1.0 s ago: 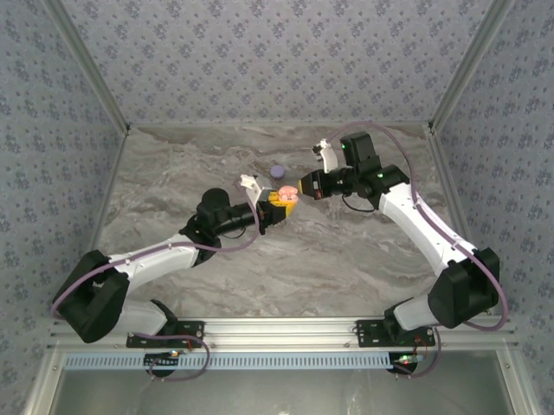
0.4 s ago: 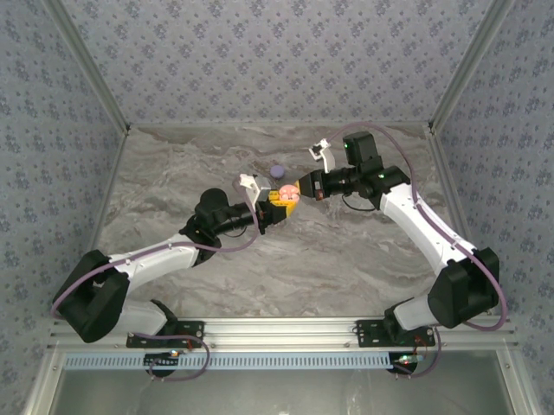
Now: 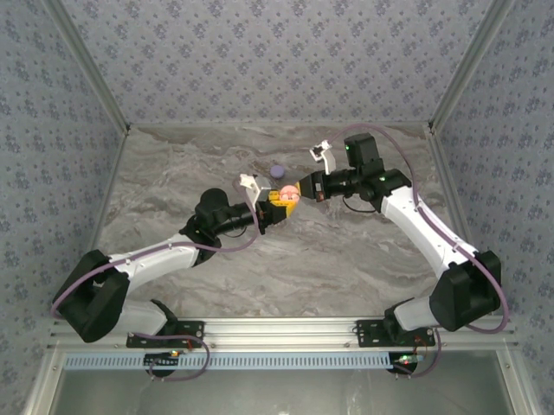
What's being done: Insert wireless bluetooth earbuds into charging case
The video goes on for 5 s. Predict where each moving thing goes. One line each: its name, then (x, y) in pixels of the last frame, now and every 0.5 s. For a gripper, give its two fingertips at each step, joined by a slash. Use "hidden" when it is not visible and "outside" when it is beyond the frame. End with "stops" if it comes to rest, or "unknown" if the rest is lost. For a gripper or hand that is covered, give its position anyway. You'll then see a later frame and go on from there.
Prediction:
pink round earbud charging case: (289, 194) (288, 198) (278, 182) hidden hidden (277, 197) stops
robot's left gripper: (291, 197)/(293, 200) (290, 200)/(292, 204) (277, 182)/(281, 183) (274, 194)/(277, 193) (275, 195)/(278, 194) (277, 198)/(281, 197) (263, 197)/(280, 194) (230, 188)/(250, 188) (193, 184)/(216, 186) (167, 189)/(191, 190) (149, 205)/(180, 203)
robot's right gripper: (294, 188)/(294, 188) (296, 186)/(296, 186) (319, 181)/(320, 181) (327, 191)/(329, 191) (327, 193)/(330, 193) (327, 193)/(329, 193) (329, 192)/(334, 192) (346, 189)/(358, 190) (377, 189)/(397, 191) (387, 195)/(412, 199) (388, 198)/(419, 206)

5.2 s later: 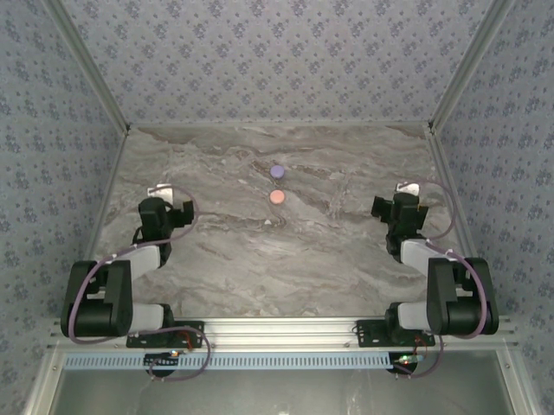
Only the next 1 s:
robot's right gripper: (384, 199)/(414, 206) (376, 198)/(406, 202) (371, 200)/(401, 202)

